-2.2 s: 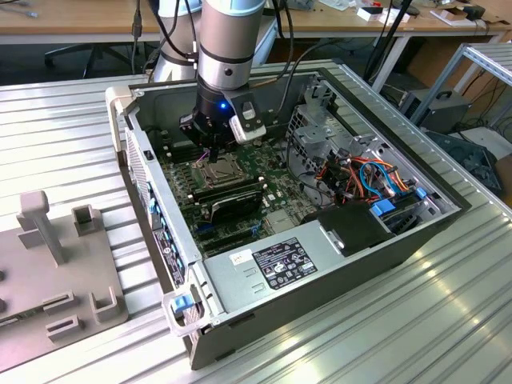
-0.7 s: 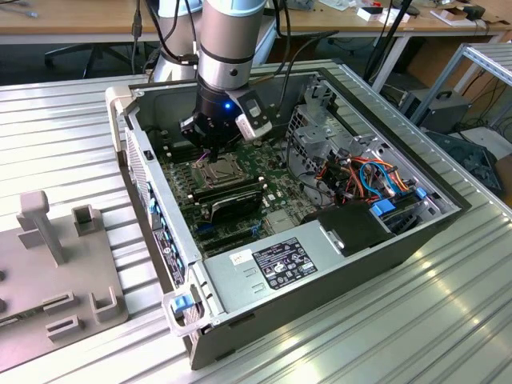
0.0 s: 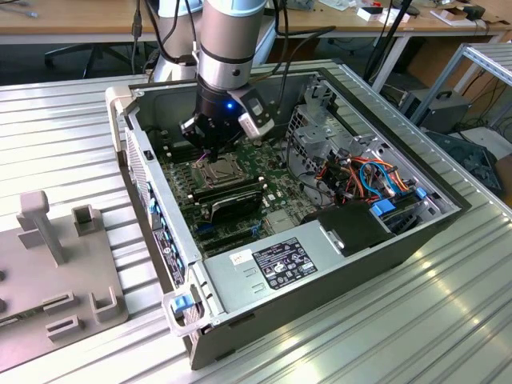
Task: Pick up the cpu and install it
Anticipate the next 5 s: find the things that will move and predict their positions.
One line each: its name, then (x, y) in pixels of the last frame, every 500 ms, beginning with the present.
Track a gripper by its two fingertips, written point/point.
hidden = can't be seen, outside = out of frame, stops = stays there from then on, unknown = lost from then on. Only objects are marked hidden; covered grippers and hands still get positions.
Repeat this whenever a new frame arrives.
gripper: (213, 159)/(212, 159) (213, 159)/(212, 159) (214, 159)/(213, 159) (215, 158)/(214, 158) (214, 156)/(214, 156) (213, 154)/(213, 154) (210, 149)/(210, 149) (209, 147)/(209, 147) stops

